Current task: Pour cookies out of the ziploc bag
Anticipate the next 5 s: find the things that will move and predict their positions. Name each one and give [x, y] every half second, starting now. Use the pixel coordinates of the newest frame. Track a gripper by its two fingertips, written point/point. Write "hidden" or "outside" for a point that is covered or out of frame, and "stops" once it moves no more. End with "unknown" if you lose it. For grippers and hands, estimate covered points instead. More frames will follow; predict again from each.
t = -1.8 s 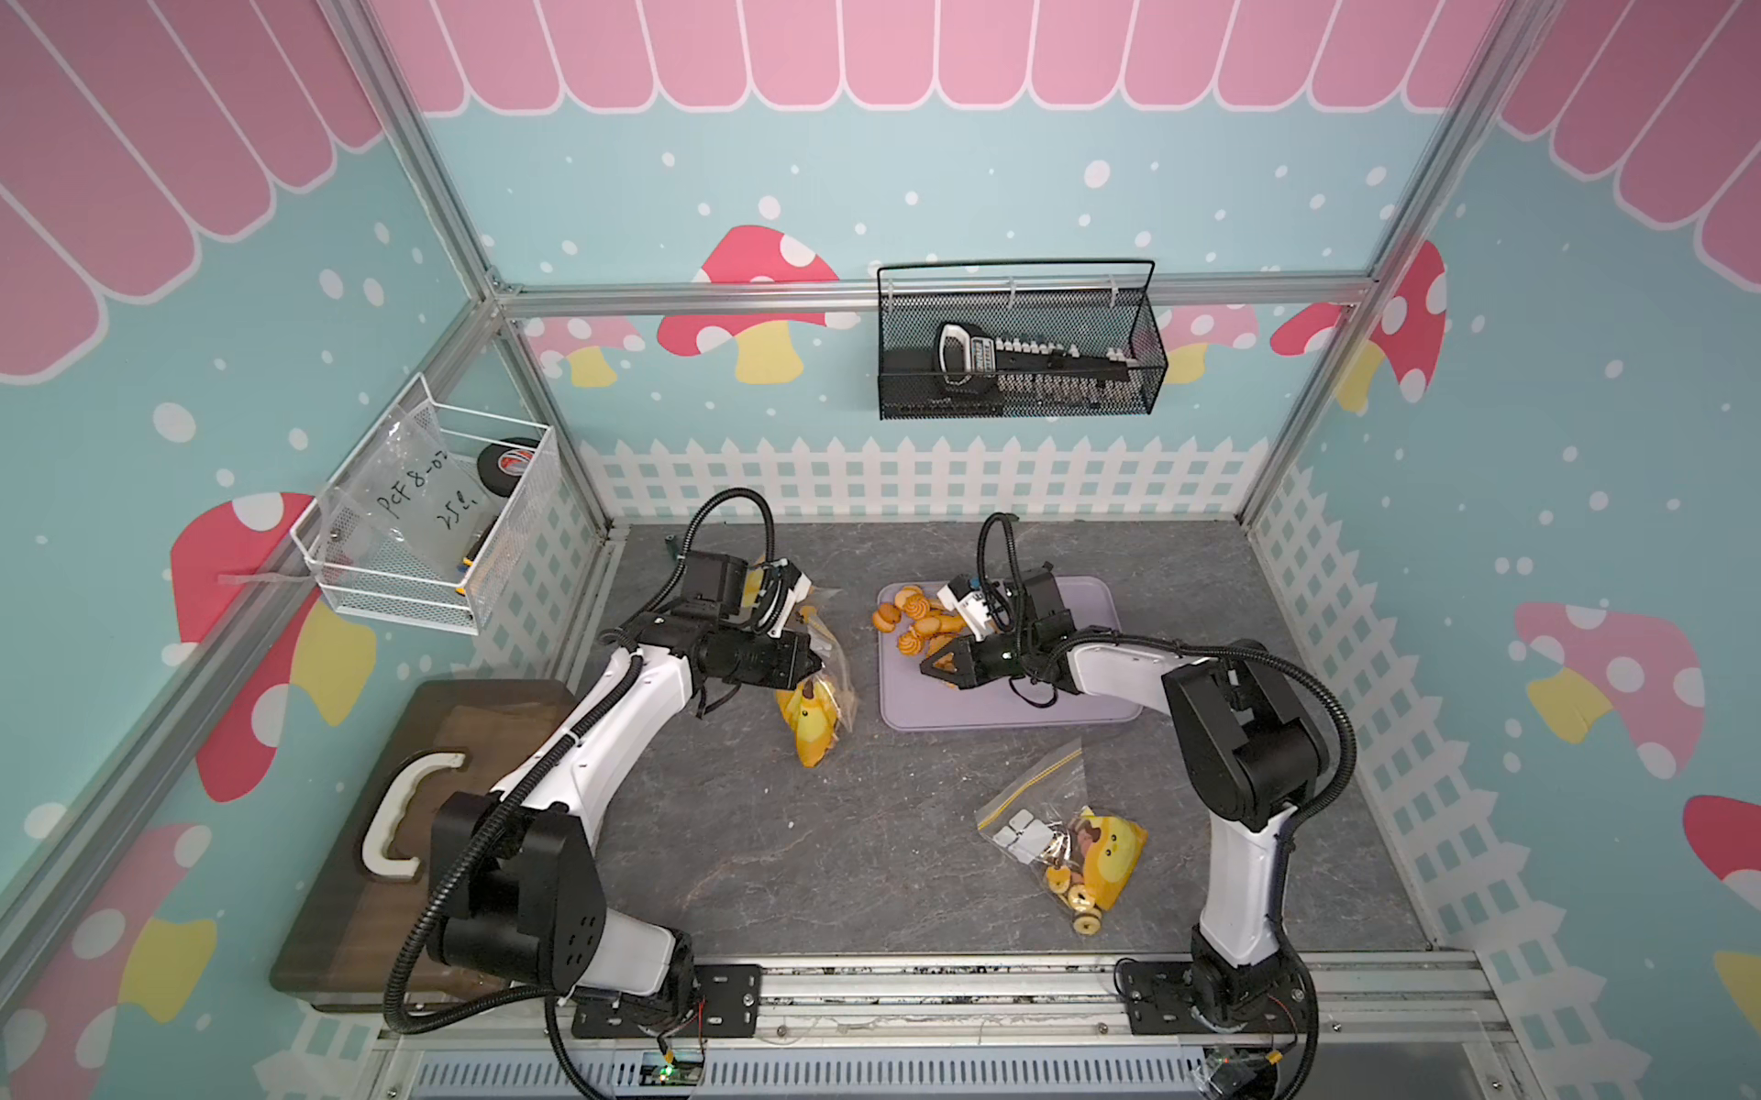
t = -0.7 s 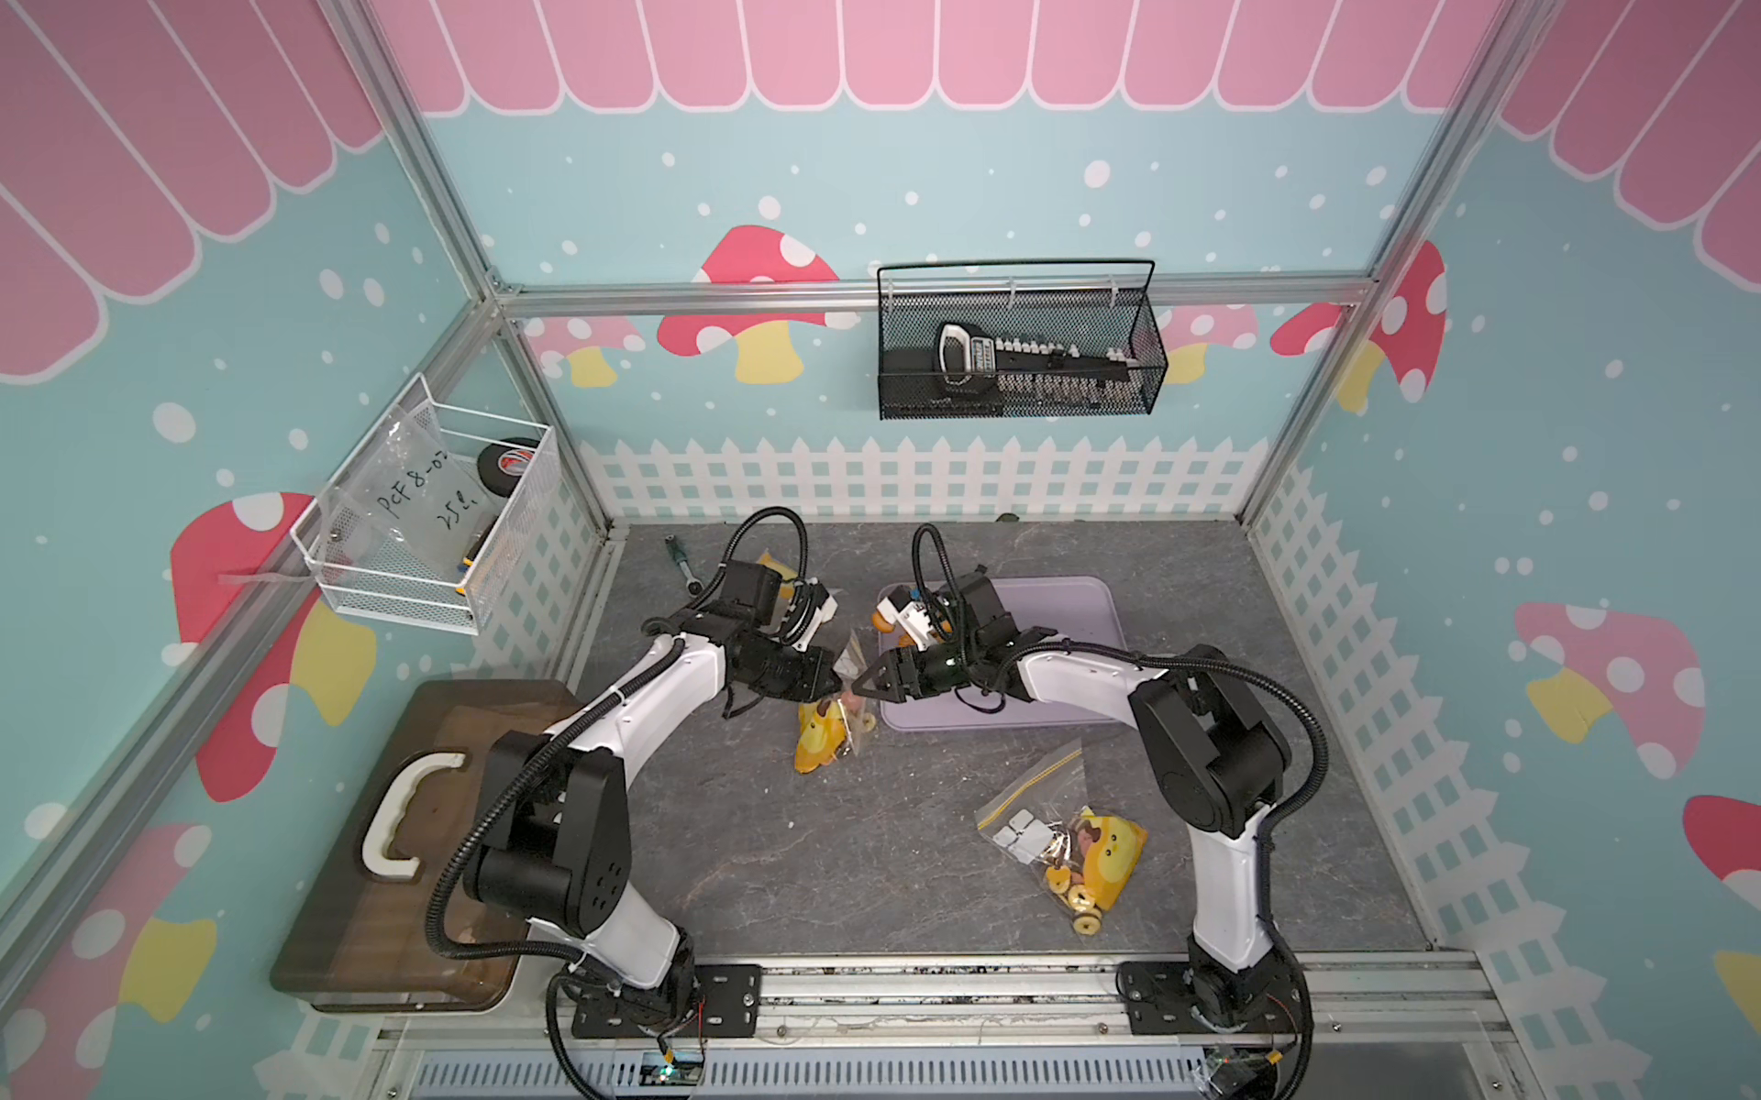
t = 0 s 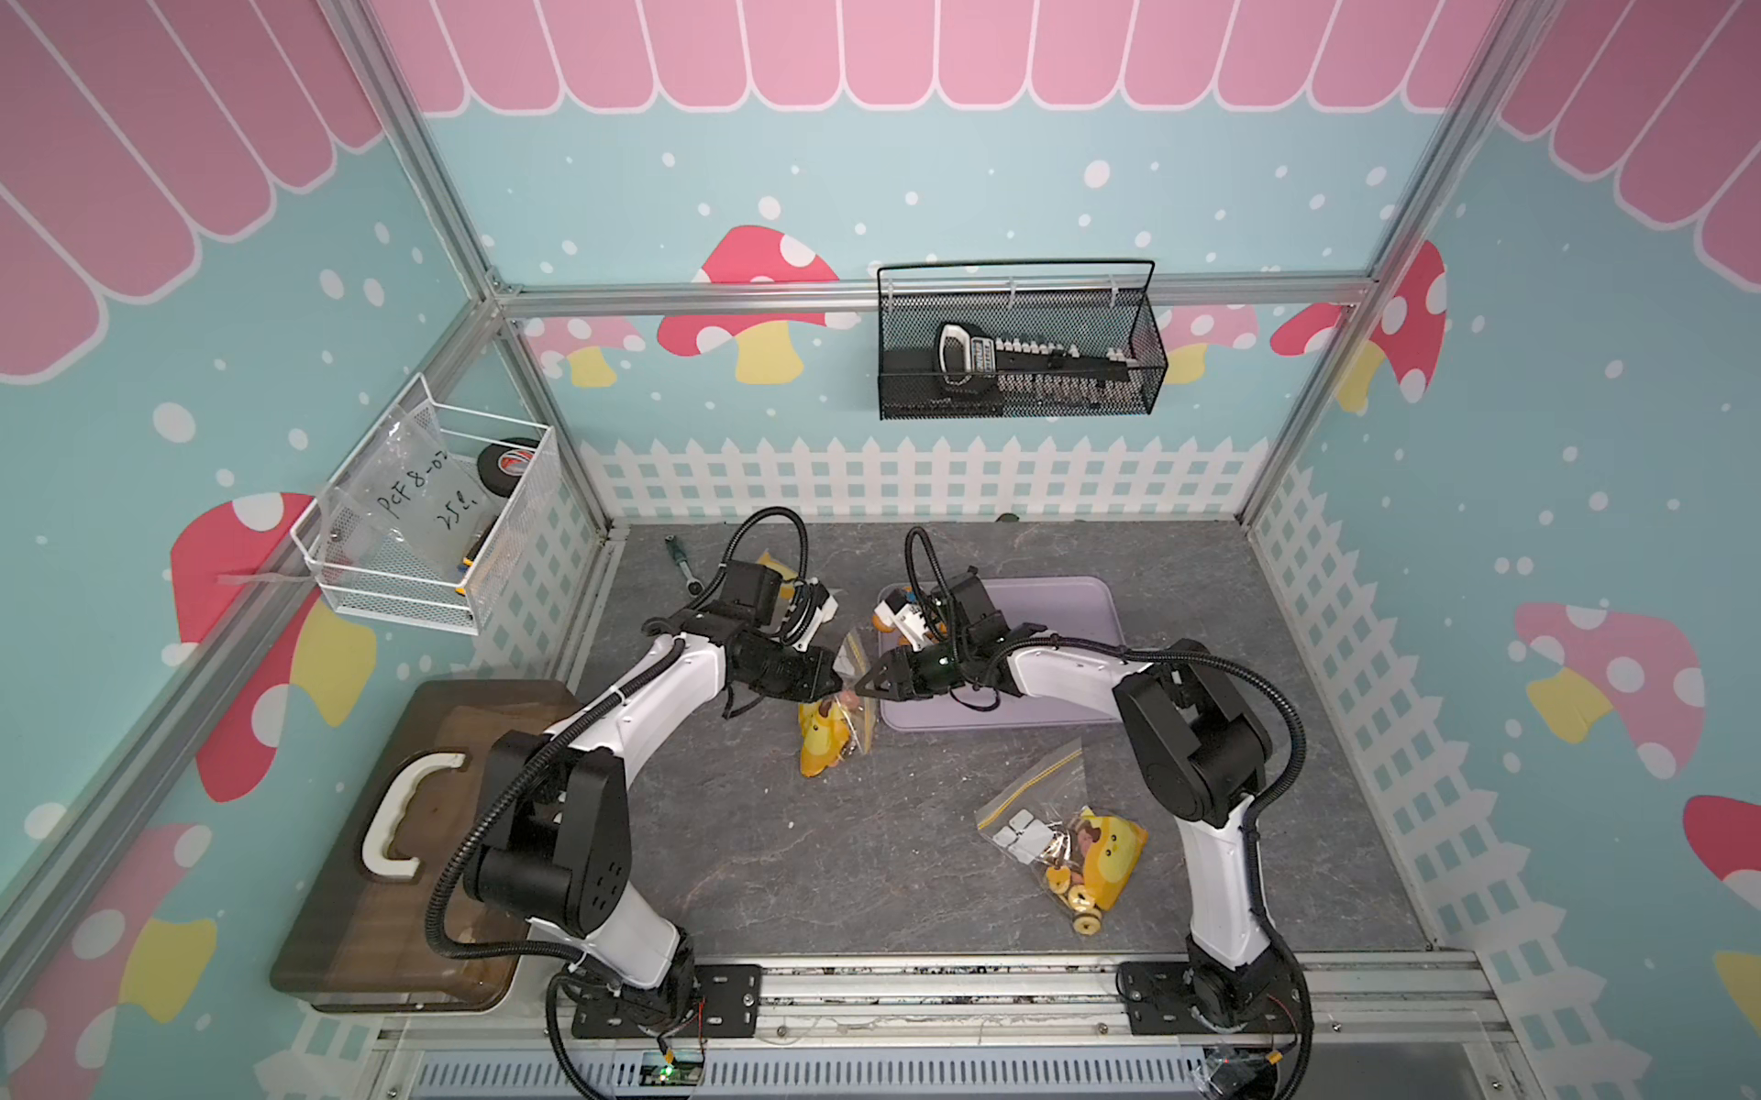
robot's right gripper: [856, 689]/[870, 689] [871, 690]/[888, 690] [867, 689]/[878, 690] [874, 695]/[876, 696] [886, 695]/[895, 697] [890, 680]/[899, 683] [885, 684]/[891, 686] [885, 687]/[890, 689] [878, 694]/[883, 695] [876, 686]/[879, 687] [869, 678]/[874, 679]

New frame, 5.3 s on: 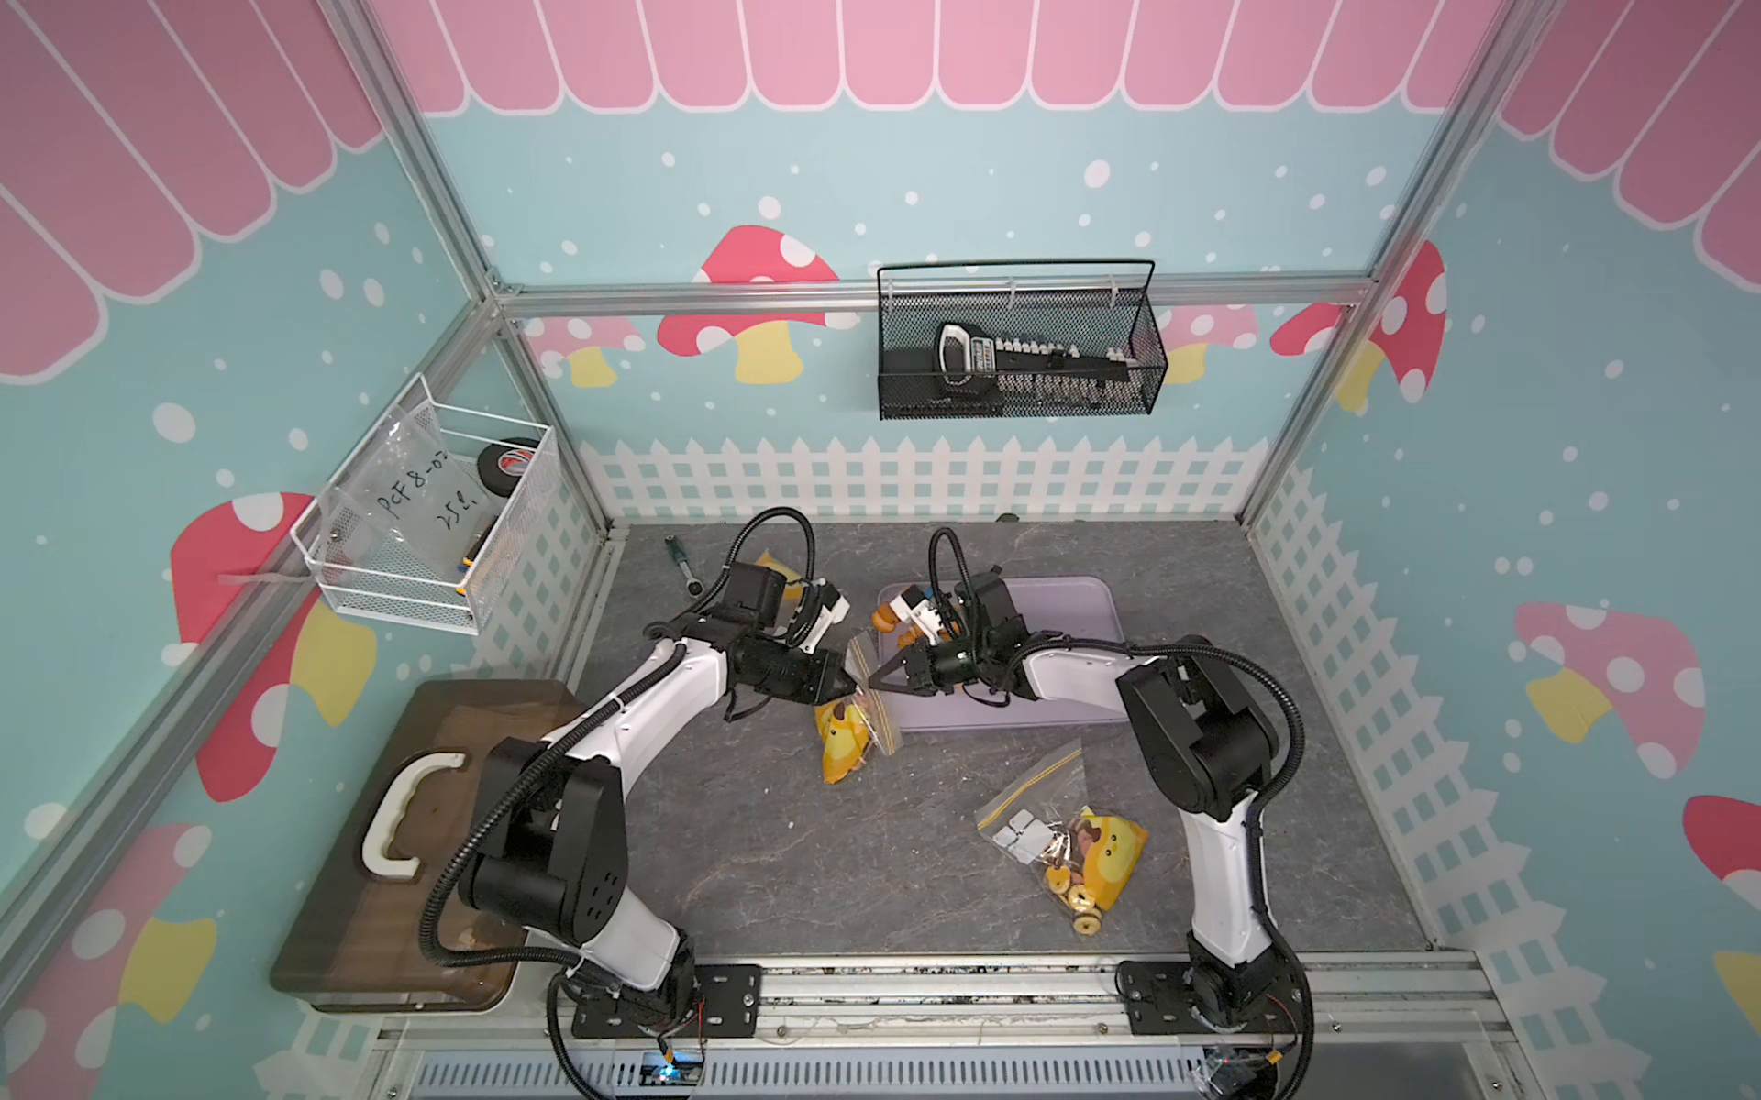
robot's left gripper: [853, 688]/[853, 688] [836, 709]/[836, 709] [805, 667]/[861, 682] [831, 647]/[882, 664] [864, 699]/[906, 721] [873, 712]/[914, 738] [890, 723]/[908, 735] [900, 728]/[900, 728] [892, 712]/[892, 712] stops
robot's right gripper: [869, 683]/[870, 683] [882, 689]/[884, 689] [886, 681]/[887, 682] [905, 687]/[907, 688] [916, 686]/[917, 687] [918, 681]/[920, 682] [919, 687]/[921, 688] [923, 691]/[925, 692] [929, 691]/[931, 692] [937, 683]/[972, 678] [943, 717]/[977, 689]

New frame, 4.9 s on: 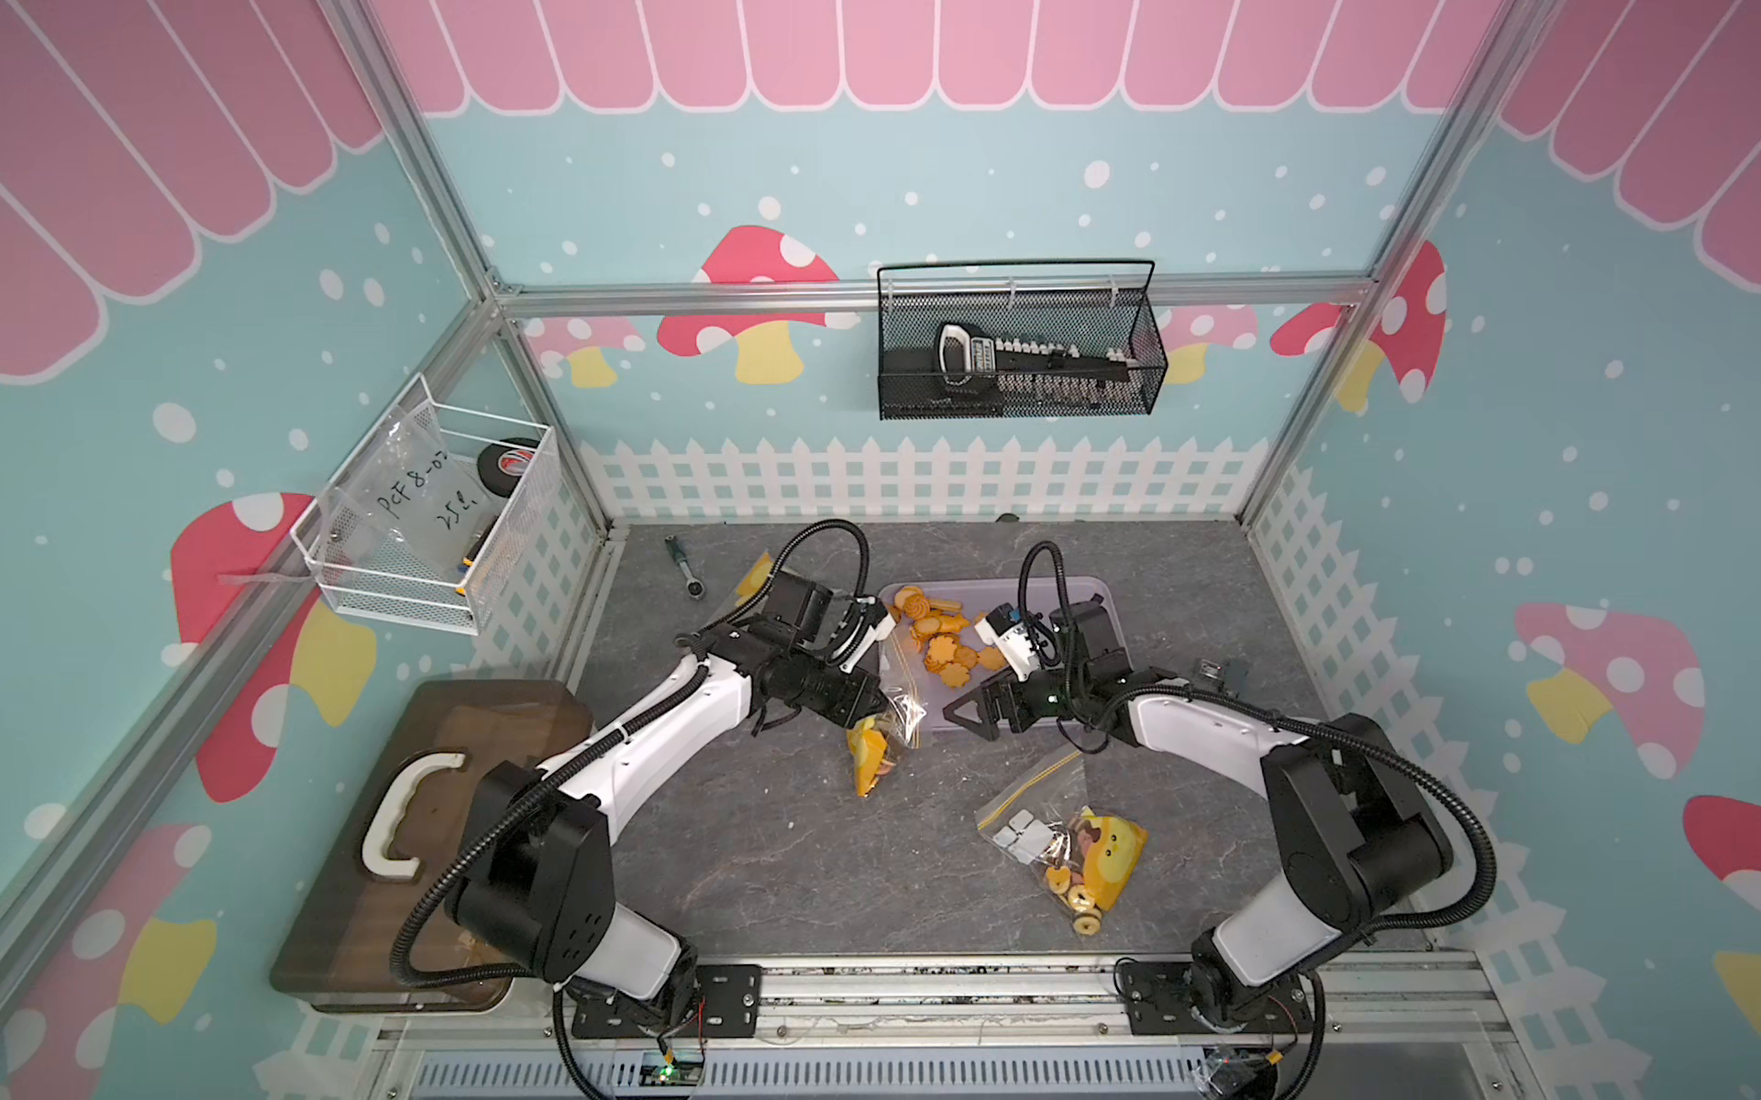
ziploc bag of cookies with yellow print: [886, 720] [903, 718] [903, 718] [892, 717] [876, 710] [885, 715] [886, 715] [886, 709] [877, 712] [863, 709] [854, 704]
robot's left gripper: [885, 705]/[885, 705] [896, 709]/[896, 709] [900, 711]/[900, 711] [897, 709]/[897, 709] [872, 703]/[872, 703] [881, 707]/[881, 707] [895, 700]/[895, 700] [883, 697]/[883, 697] [848, 697]/[848, 697] [831, 691]/[831, 691] [831, 689]/[831, 689]
robot's right gripper: [945, 712]/[980, 690] [927, 716]/[953, 681] [906, 709]/[922, 679] [899, 700]/[900, 698] [908, 691]/[909, 689] [896, 707]/[914, 684] [882, 703]/[887, 693] [898, 689]/[900, 687] [913, 694]/[915, 693] [922, 695]/[924, 694] [908, 716]/[925, 698]

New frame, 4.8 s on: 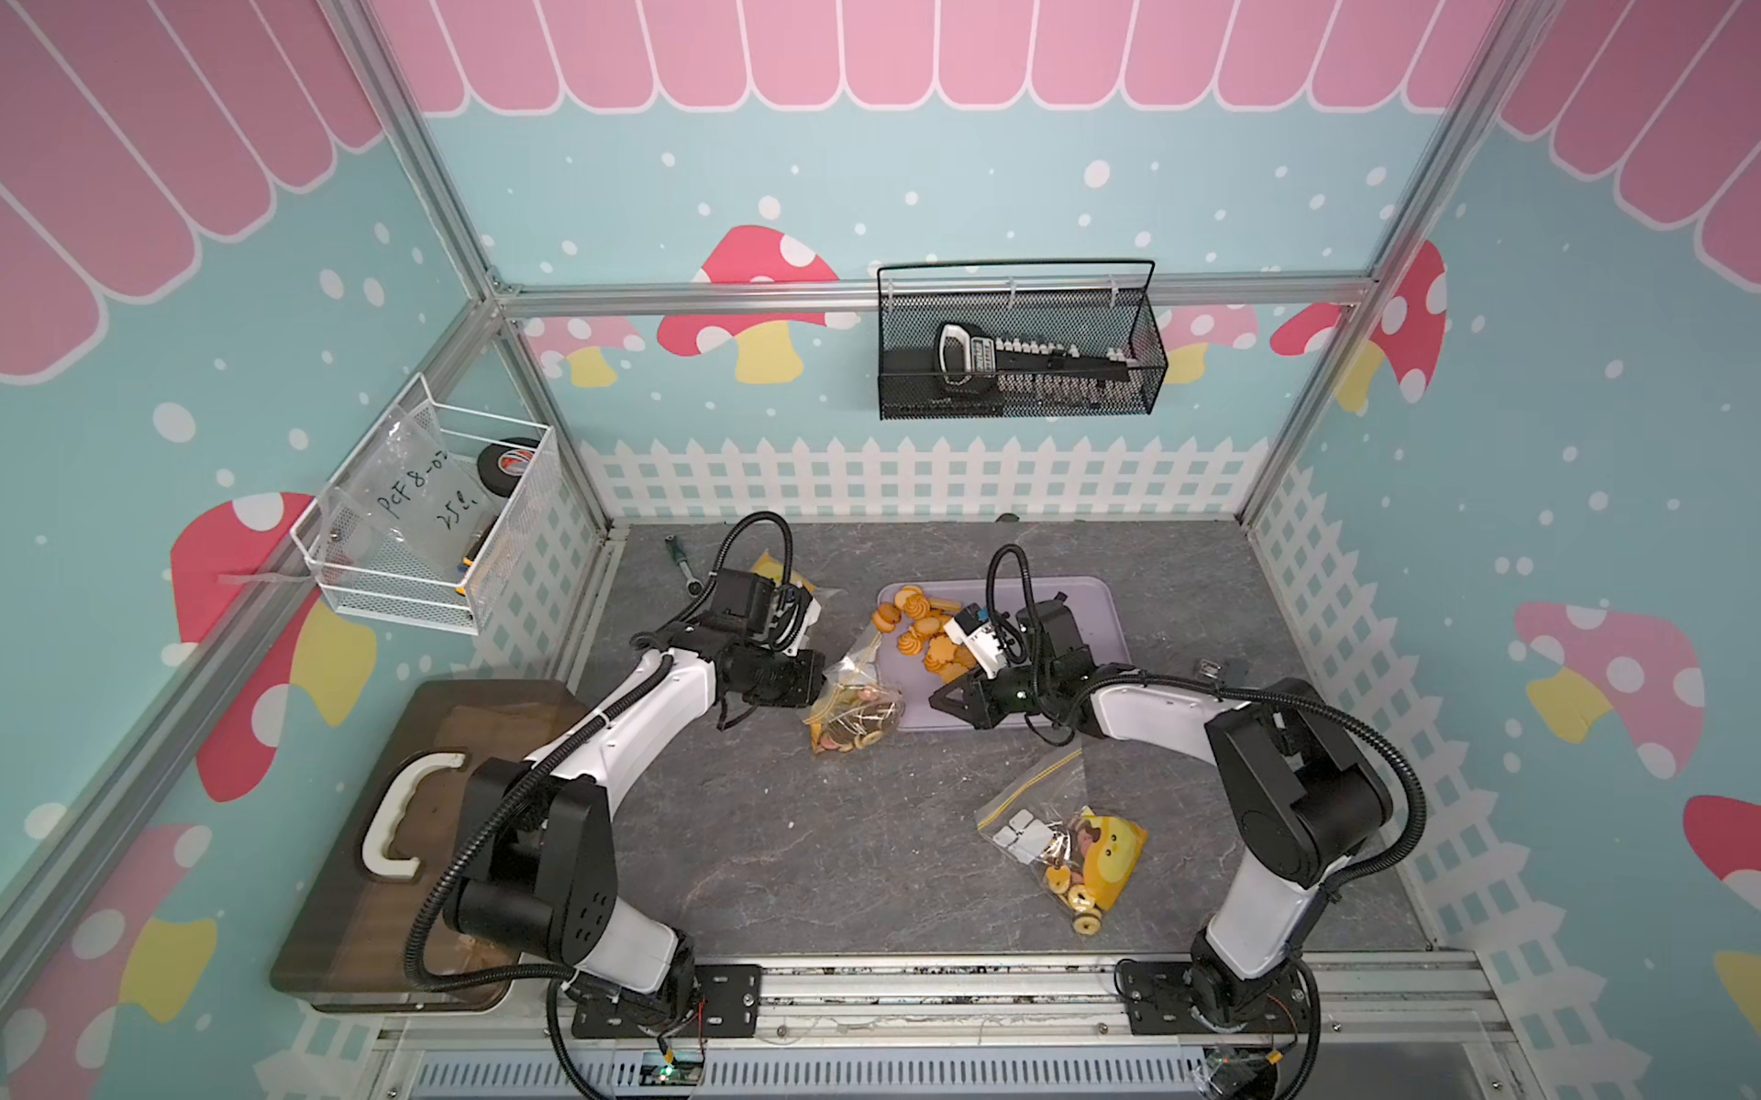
robot's right gripper: [929, 702]/[935, 698] [888, 702]/[907, 677] [871, 697]/[889, 673] [878, 687]/[880, 684] [872, 708]/[874, 705] [860, 721]/[861, 718] [866, 723]/[887, 694] [845, 723]/[876, 692] [859, 713]/[862, 710] [858, 714]/[860, 712] [865, 682]/[866, 681]

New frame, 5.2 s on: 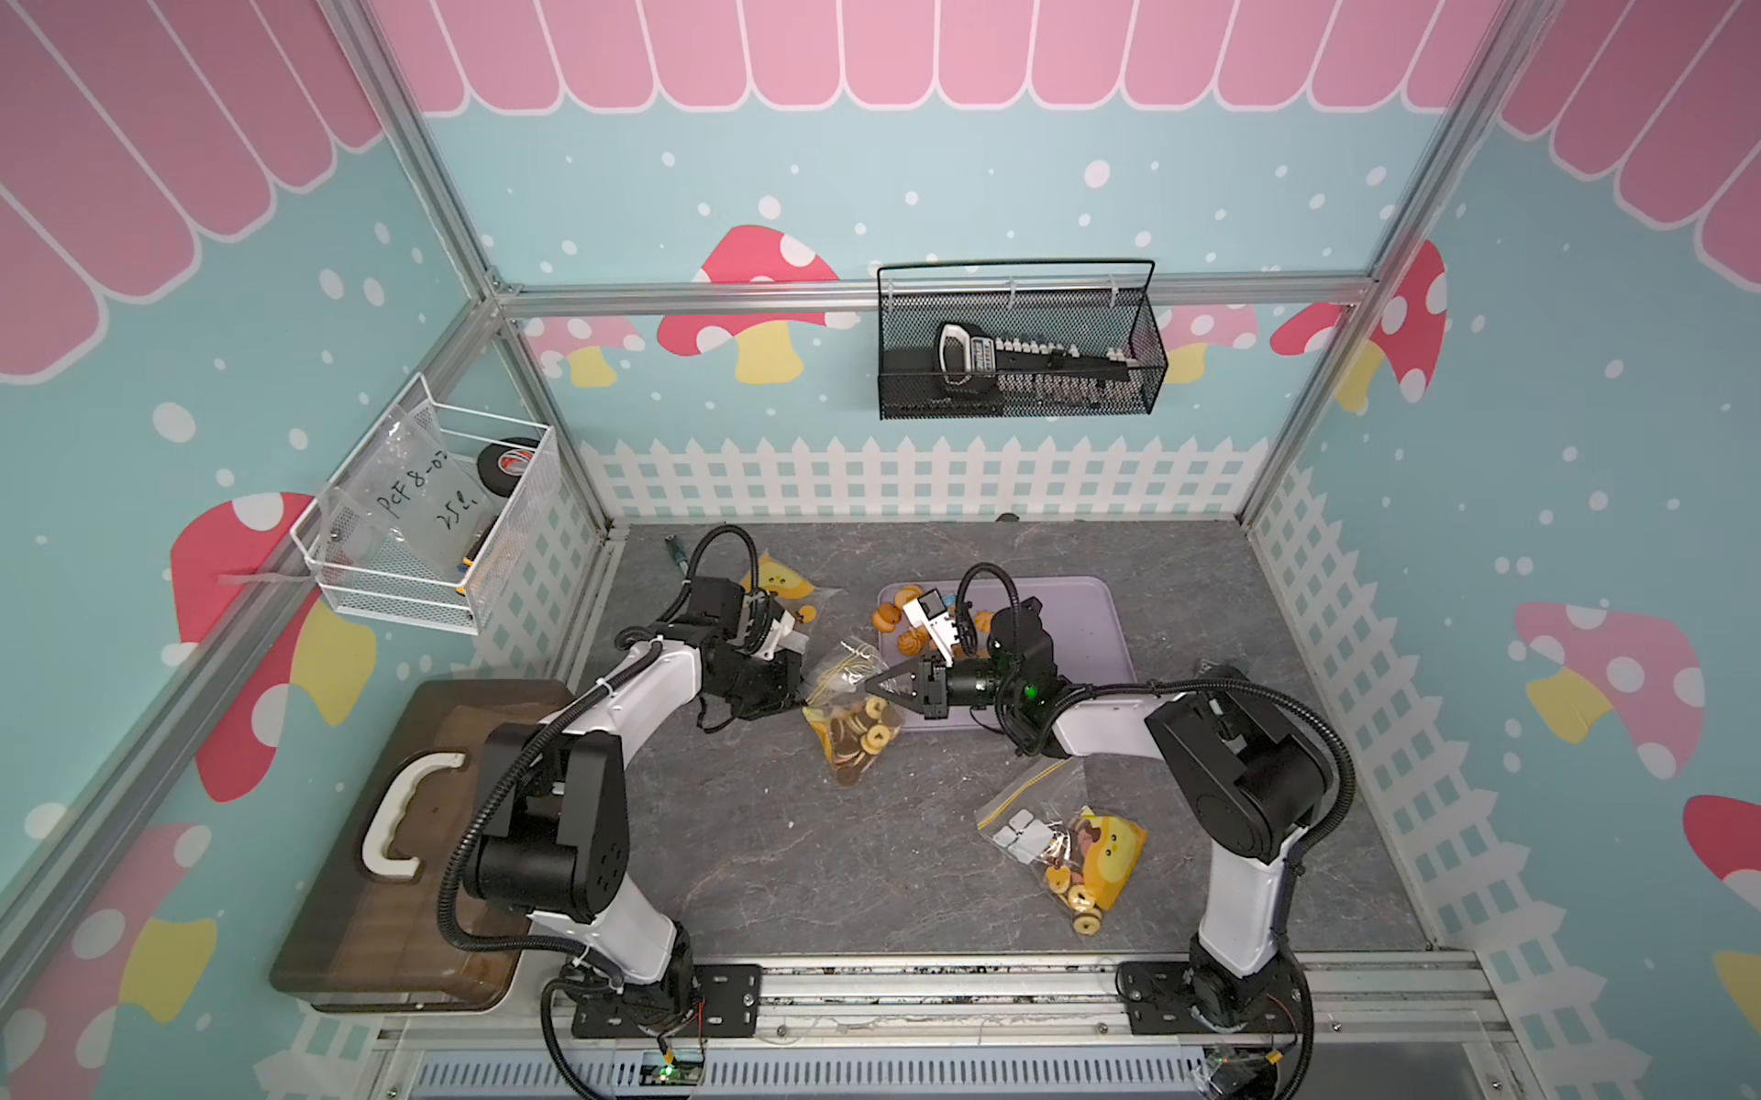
ziploc bag of cookies with yellow print: [856, 707] [828, 682] [835, 689] [863, 706] [879, 717] [886, 724] [883, 729] [883, 729] [882, 729] [878, 729] [873, 716]
robot's left gripper: [815, 699]/[815, 699] [822, 661]/[822, 661] [828, 665]/[828, 665] [858, 676]/[858, 676] [875, 673]/[915, 683] [768, 664]/[838, 661] [736, 709]/[800, 689] [743, 705]/[806, 684] [744, 706]/[805, 684] [751, 709]/[811, 686] [764, 711]/[820, 685]
robot's right gripper: [867, 683]/[868, 682] [879, 680]/[908, 663] [891, 658]/[932, 646] [946, 682]/[992, 673] [987, 693]/[1038, 681] [928, 664]/[973, 654] [895, 683]/[935, 671] [883, 688]/[924, 675] [871, 677]/[904, 669] [874, 677]/[878, 677] [874, 654]/[877, 653]

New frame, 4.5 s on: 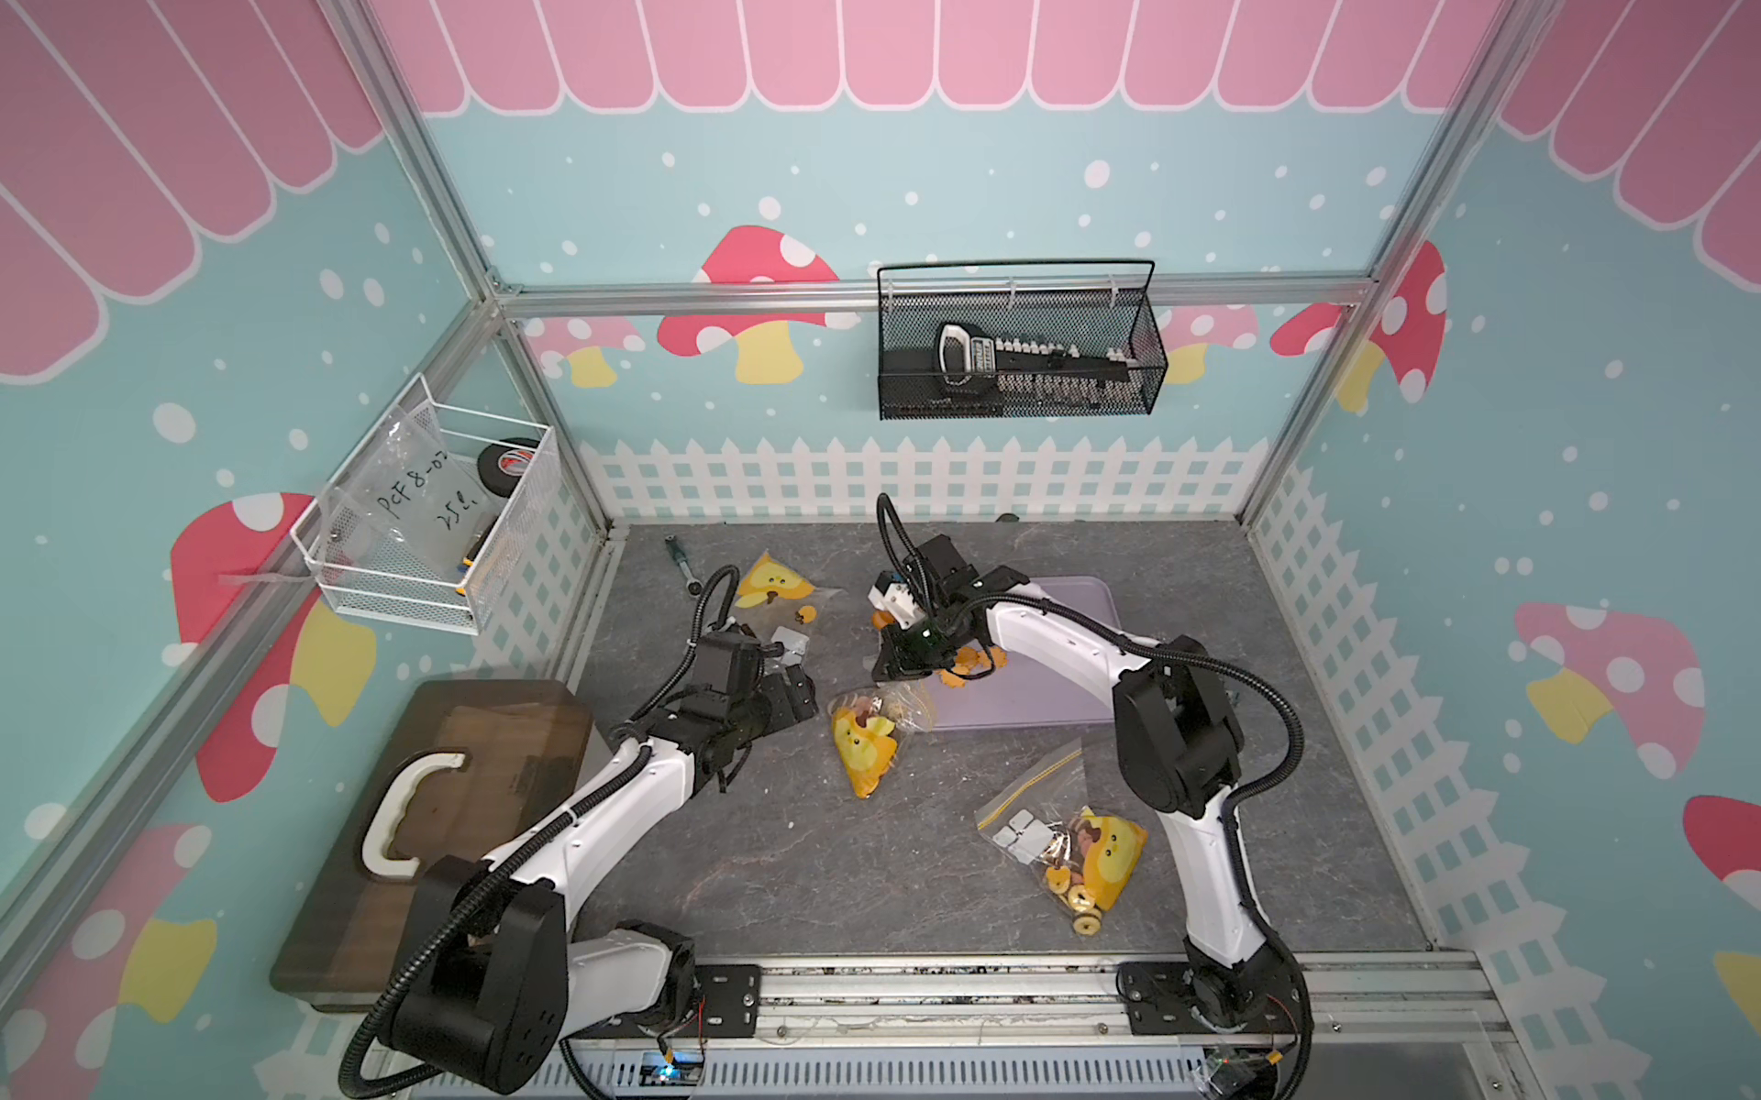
ziploc bag of cookies with yellow print: [878, 729] [873, 715] [869, 701] [882, 709] [898, 721] [900, 718] [900, 718] [901, 718] [903, 718] [916, 682] [980, 646]
robot's left gripper: [751, 709]/[811, 686] [765, 711]/[821, 684] [755, 699]/[805, 666] [763, 704]/[811, 672] [788, 718]/[825, 694] [815, 739]/[841, 729] [821, 765]/[844, 756] [838, 758]/[846, 755] [847, 746]/[847, 746] [861, 665]/[861, 665] [942, 614]/[942, 614]
robot's right gripper: [874, 676]/[877, 676] [875, 654]/[877, 653] [849, 617]/[851, 616] [916, 684]/[918, 683] [942, 679]/[944, 678] [937, 669]/[941, 669] [936, 671]/[939, 670] [936, 673]/[939, 672] [939, 672]/[942, 671] [960, 646]/[963, 646] [1031, 615]/[1034, 615]

